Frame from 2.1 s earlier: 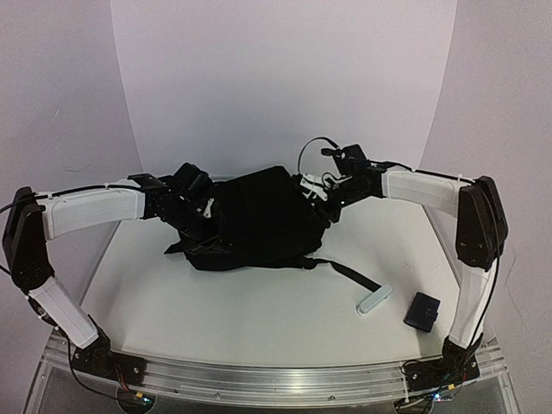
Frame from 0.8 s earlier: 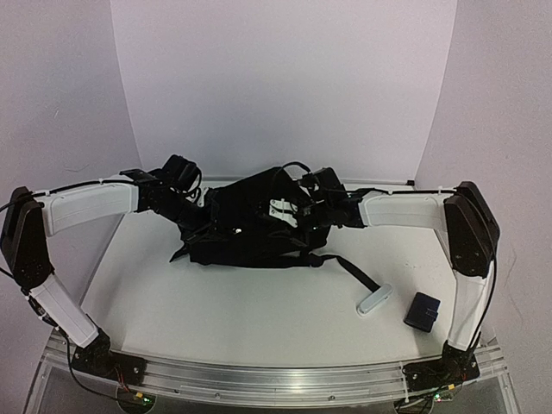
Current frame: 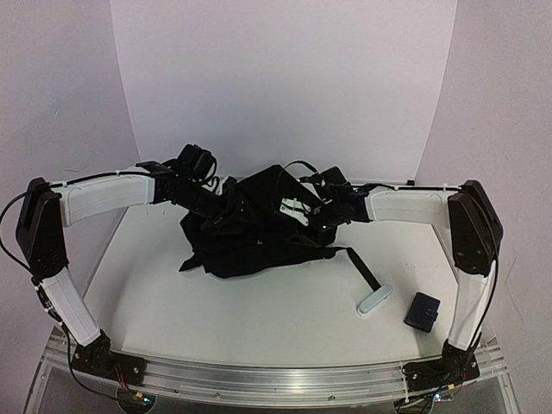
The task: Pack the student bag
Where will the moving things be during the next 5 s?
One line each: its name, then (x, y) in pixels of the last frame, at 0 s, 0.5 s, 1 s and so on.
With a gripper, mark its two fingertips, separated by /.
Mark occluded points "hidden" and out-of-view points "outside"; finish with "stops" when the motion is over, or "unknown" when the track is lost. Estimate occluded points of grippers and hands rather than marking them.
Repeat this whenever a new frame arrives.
robot's left gripper: (242, 230)/(257, 220) (182, 244)/(204, 228) (197, 254)/(214, 238) (216, 229)/(217, 229) (216, 230)/(217, 230) (215, 231)/(215, 231) (209, 230)/(210, 230) (219, 212)/(219, 212) (205, 232)/(216, 221) (182, 240)/(199, 225) (191, 242)/(208, 229)
robot's right gripper: (287, 239)/(289, 229) (274, 228)/(286, 209) (249, 251)/(261, 233) (261, 244)/(273, 231) (259, 238)/(270, 234) (263, 240)/(263, 240) (294, 232)/(298, 231) (243, 207)/(253, 201) (233, 247)/(238, 243) (234, 244)/(239, 242) (233, 231)/(241, 227)

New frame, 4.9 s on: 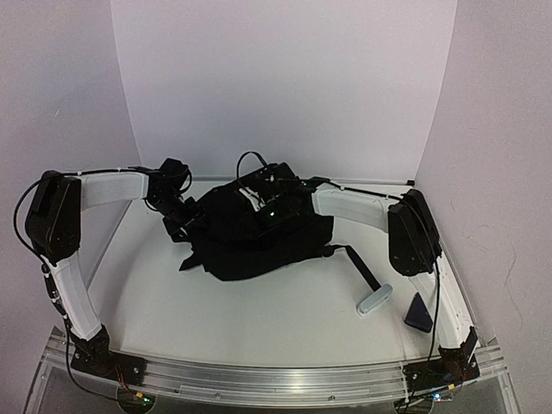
robot's left gripper: (190, 240)/(209, 225) (196, 249)/(207, 241) (197, 238)/(197, 237) (187, 255)/(198, 247) (205, 215)/(225, 206) (277, 226)/(294, 221) (282, 236)/(292, 234) (280, 242)/(280, 242) (259, 249)/(260, 249) (237, 237)/(238, 237) (244, 232)/(244, 232)
robot's right gripper: (235, 236)/(241, 233) (228, 224)/(239, 220) (223, 237)/(233, 230) (236, 246)/(247, 234) (303, 201)/(317, 200) (311, 218)/(330, 220) (310, 221)/(330, 223) (314, 224)/(325, 225) (318, 222)/(319, 222) (323, 210)/(327, 210) (297, 199)/(308, 188)

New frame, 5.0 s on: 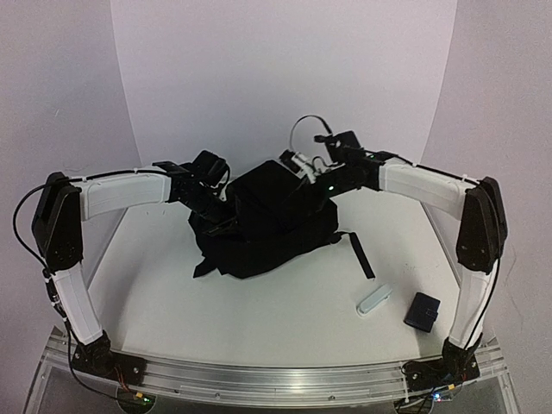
black backpack: (261, 221) (262, 221) (270, 221) (276, 222) (278, 222) (280, 227) (282, 230) (282, 230) (282, 230) (284, 233) (282, 238)
robot's left gripper: (243, 232)/(243, 232) (238, 236)/(238, 236) (219, 229)/(219, 229) (218, 227)/(218, 227) (222, 226)/(222, 225) (213, 221)/(213, 221) (219, 217)/(220, 217) (217, 217)/(217, 217) (217, 218)/(217, 218) (220, 220)/(220, 220) (230, 211)/(231, 210)
robot's right gripper: (281, 208)/(291, 195) (262, 250)/(265, 241) (290, 243)/(290, 242) (300, 239)/(307, 219) (236, 251)/(242, 238) (266, 259)/(266, 259) (234, 245)/(245, 228) (232, 258)/(232, 258) (230, 255)/(244, 237) (241, 262)/(242, 261) (237, 268)/(238, 267)

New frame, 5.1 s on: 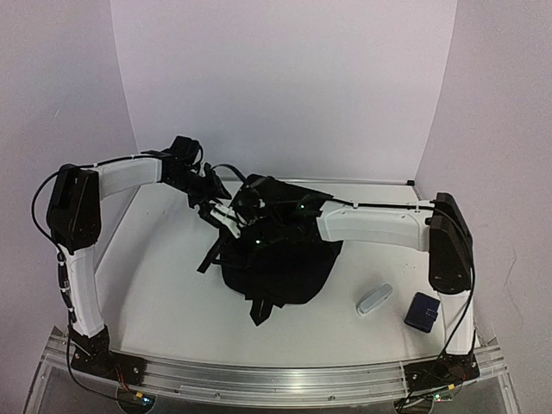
black backpack: (281, 239) (281, 239) (272, 245) (250, 241) (242, 244) (243, 244) (243, 244) (246, 244) (253, 241) (264, 240) (262, 240)
robot's left gripper: (222, 205)/(230, 198) (209, 249)/(231, 230) (218, 254)/(218, 254) (220, 195)/(228, 188) (184, 212)/(203, 198) (171, 261)/(188, 243) (176, 255)/(190, 239) (185, 254)/(186, 253) (194, 252)/(194, 252) (207, 270)/(223, 259) (207, 222)/(236, 209)
robot's right gripper: (213, 258)/(219, 249) (281, 170)/(302, 164) (297, 208)/(312, 207) (273, 272)/(285, 266) (252, 221)/(265, 210) (218, 264)/(229, 252) (224, 256)/(229, 251) (240, 242)/(240, 242) (291, 199)/(291, 199) (282, 192)/(295, 184) (356, 186)/(375, 171)

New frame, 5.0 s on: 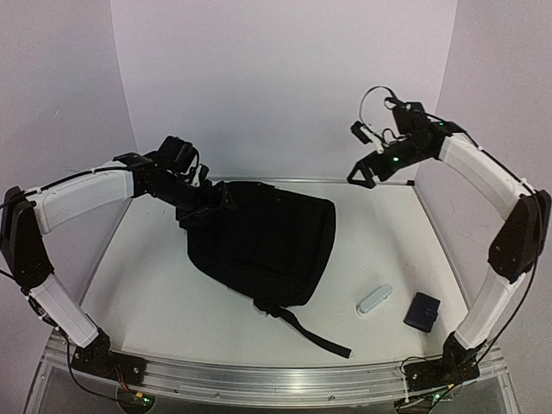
pale blue pencil case: (374, 299) (374, 299) (374, 299) (374, 304) (372, 303) (364, 295) (323, 199) (285, 202) (276, 190) (265, 191) (254, 206)
robot's left gripper: (206, 223)/(235, 209) (215, 233)/(243, 224) (220, 233)/(247, 224) (216, 233)/(243, 224) (216, 233)/(242, 224) (216, 232)/(242, 224) (238, 214)/(258, 200) (258, 206)/(273, 187) (259, 193)/(272, 176) (263, 187)/(269, 179) (254, 199)/(260, 193)
robot's right gripper: (348, 181)/(368, 166) (407, 277)/(419, 257) (389, 289)/(388, 264) (388, 304)/(382, 288) (382, 307)/(373, 282) (379, 303)/(376, 293) (335, 217)/(337, 207) (296, 219)/(299, 210) (280, 204)/(287, 198) (266, 206)/(274, 201) (267, 199)/(288, 190)

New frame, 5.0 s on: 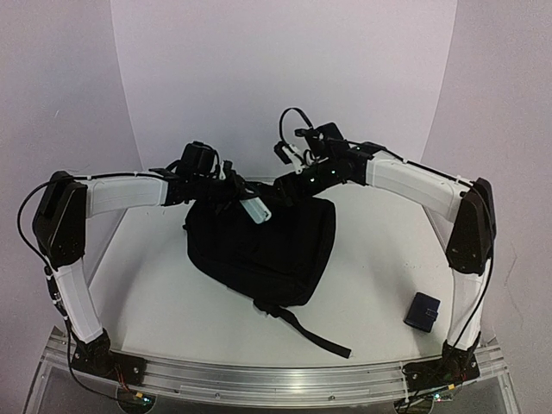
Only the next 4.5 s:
black backpack: (262, 240) (262, 240) (262, 240) (262, 240) (266, 239) (272, 238) stops
pale blue pencil case: (254, 206) (235, 213) (227, 214) (226, 213) (242, 211) (266, 208) (279, 214) (287, 222) hidden hidden
robot's left gripper: (252, 201)/(258, 195) (234, 207)/(240, 200) (225, 207)/(231, 201) (222, 207)/(229, 201) (242, 203)/(249, 197) (268, 194)/(273, 189) (284, 218)/(292, 211) (267, 216)/(282, 206) (286, 225)/(287, 224) (275, 224)/(286, 217)
robot's right gripper: (270, 198)/(290, 190) (280, 222)/(287, 218) (254, 218)/(275, 210) (267, 227)/(281, 222) (292, 218)/(293, 218) (292, 208)/(293, 208) (295, 208)/(296, 208) (299, 212)/(299, 212) (298, 212)/(299, 212) (295, 203)/(313, 208)

